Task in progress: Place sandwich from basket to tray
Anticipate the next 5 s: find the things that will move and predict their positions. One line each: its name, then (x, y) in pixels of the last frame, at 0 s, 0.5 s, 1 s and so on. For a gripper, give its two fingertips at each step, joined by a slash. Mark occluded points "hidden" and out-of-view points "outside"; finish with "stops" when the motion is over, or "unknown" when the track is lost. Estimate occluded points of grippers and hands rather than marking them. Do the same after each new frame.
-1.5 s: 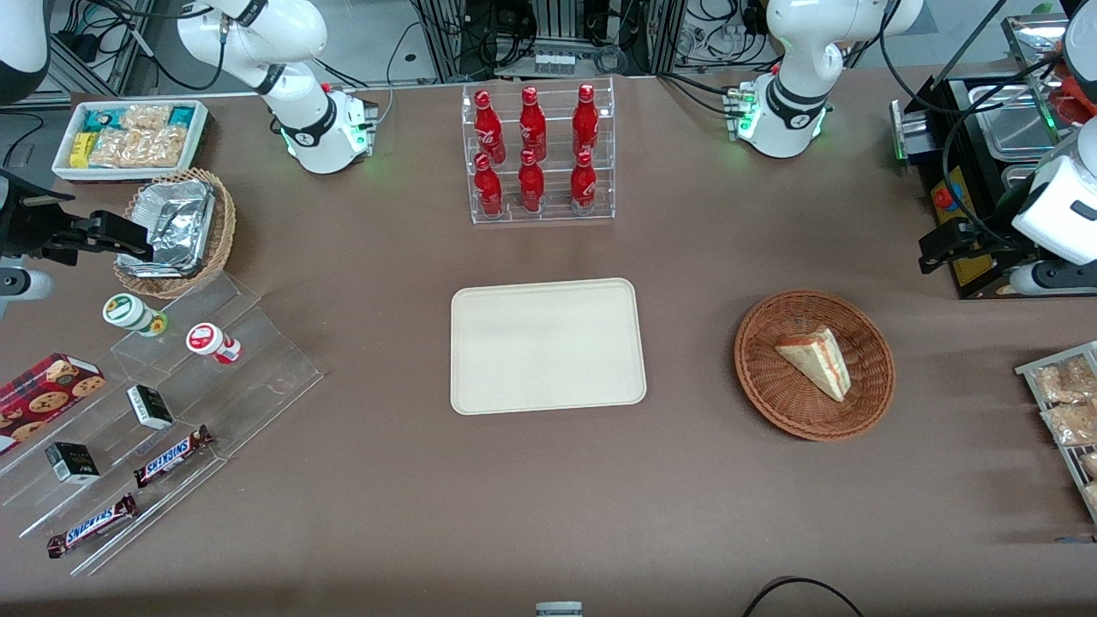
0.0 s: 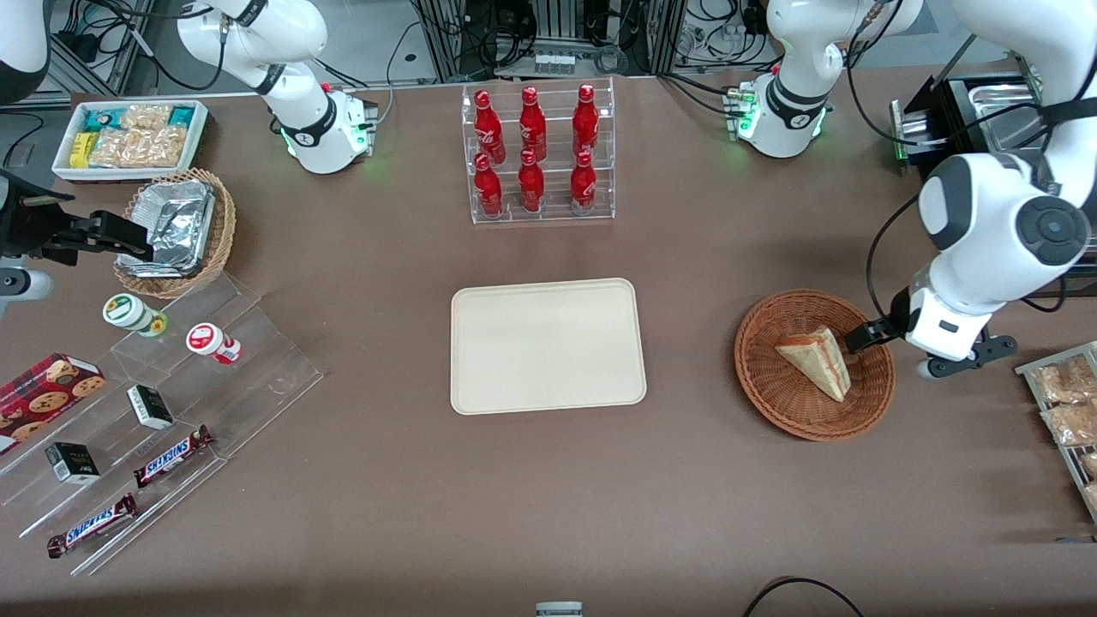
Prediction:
triangular sandwich: (818, 360) (818, 360) (818, 360) (818, 361) (818, 366) (812, 363) (799, 358) (662, 357) (573, 342) (553, 337) (542, 335)
gripper: (852, 348)/(900, 332) (834, 352)/(873, 327) (806, 360)/(843, 335) (801, 358)/(838, 333) (805, 352)/(830, 335) (820, 356)/(830, 349) (797, 338)/(805, 335) (647, 318)/(655, 316) (569, 301)/(577, 301) (549, 308)/(556, 308) (539, 314)/(546, 314)

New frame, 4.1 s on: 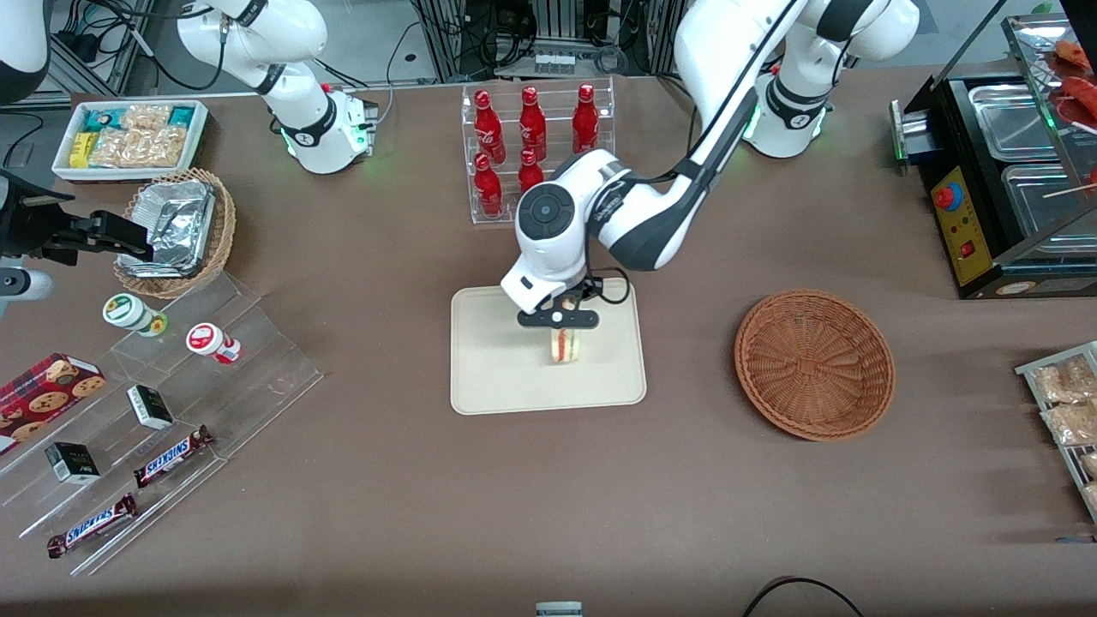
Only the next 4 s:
triangular sandwich: (562, 339) (551, 337) (540, 334) stops
gripper: (564, 302)/(572, 302) (548, 310)/(555, 310) (538, 313)/(546, 313) (524, 314)/(557, 312) (568, 324)/(620, 307) (725, 315)/(782, 295) (858, 282)/(921, 270) (887, 279)/(953, 273) (915, 255)/(982, 249)

